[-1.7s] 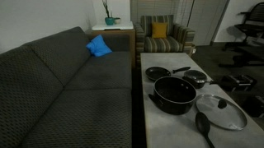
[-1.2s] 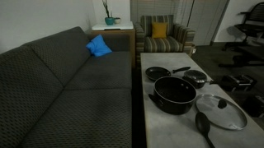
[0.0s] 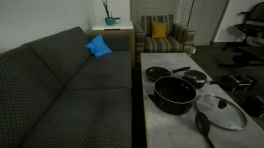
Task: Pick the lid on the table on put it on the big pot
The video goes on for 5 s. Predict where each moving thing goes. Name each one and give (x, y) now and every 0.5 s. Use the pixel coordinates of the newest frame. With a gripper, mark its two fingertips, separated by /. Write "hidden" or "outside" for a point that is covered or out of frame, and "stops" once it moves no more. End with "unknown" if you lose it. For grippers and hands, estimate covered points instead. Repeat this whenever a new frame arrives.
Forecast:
gripper: outside outside outside/(243, 62) (262, 70)/(238, 66) (255, 89)/(231, 87) (244, 99)/(222, 96) (242, 99)/(220, 96) (240, 105)/(219, 101) (232, 110)/(215, 105) (225, 106)/(217, 103) (225, 105)/(217, 103)

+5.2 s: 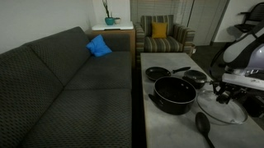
large glass lid with black knob: (222, 107) (230, 100) (233, 95) (223, 91) (213, 87) (205, 86) (202, 89) (193, 82) (180, 84) (169, 86) (172, 83)
gripper: (226, 103)/(218, 101) (234, 95)/(226, 93) (236, 90)/(227, 89) (229, 83)/(220, 83) (211, 78)/(203, 79) (208, 79)/(201, 79) (206, 84)/(199, 84) (196, 74)/(190, 75) (179, 78)/(173, 79) (171, 80)/(166, 81) (175, 77)/(170, 78)

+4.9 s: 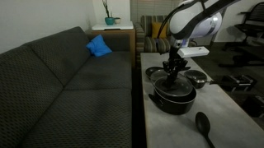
large glass lid with black knob: (172, 83) (175, 85) (176, 86) (177, 87) (176, 87) (173, 89) (170, 91) (168, 90) (165, 88) (165, 92) (168, 94)
big black pot: (174, 95) (174, 95) (174, 95) (174, 95) (174, 96) (171, 99) (168, 102) stops
gripper: (175, 77)/(169, 78) (178, 79)/(173, 80) (179, 81)/(174, 82) (179, 81)/(174, 82) (179, 81)/(174, 82) (176, 84)/(171, 85) (173, 85)/(168, 86) (175, 80)/(169, 81) (170, 76)/(165, 78) (167, 85)/(161, 86) (171, 87)/(165, 88)

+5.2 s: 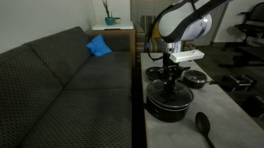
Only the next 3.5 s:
big black pot: (168, 102) (168, 102) (168, 102) (168, 101) (169, 99) stops
gripper: (172, 86)/(167, 88) (173, 89)/(167, 90) (173, 88)/(167, 90) (172, 88)/(167, 89) (174, 85)/(168, 87) (174, 84)/(168, 85) (180, 80)/(167, 83) (180, 74)/(165, 78)

